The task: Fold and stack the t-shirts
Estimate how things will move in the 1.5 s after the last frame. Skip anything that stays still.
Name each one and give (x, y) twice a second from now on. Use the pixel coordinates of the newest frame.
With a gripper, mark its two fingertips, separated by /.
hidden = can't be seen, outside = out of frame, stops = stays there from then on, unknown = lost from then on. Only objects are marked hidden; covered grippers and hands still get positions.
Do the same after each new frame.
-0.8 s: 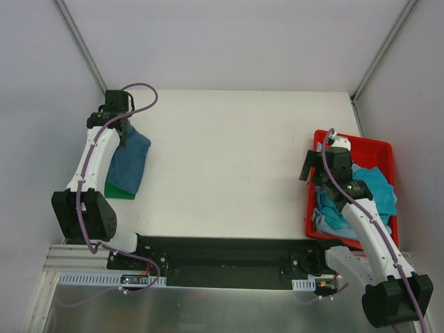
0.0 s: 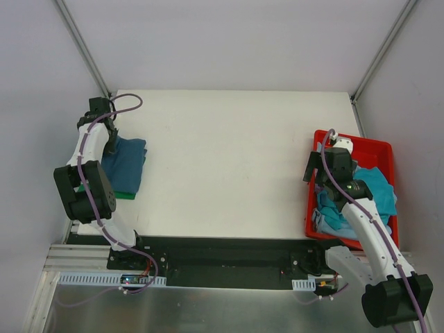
robot's left gripper: (97, 154)/(103, 155) (82, 143)/(108, 147) (126, 128)/(151, 123) (147, 162)/(168, 154)
robot's right gripper: (311, 173)/(337, 178) (311, 174)/(336, 179) (309, 170)/(334, 177) (301, 174)/(324, 180)

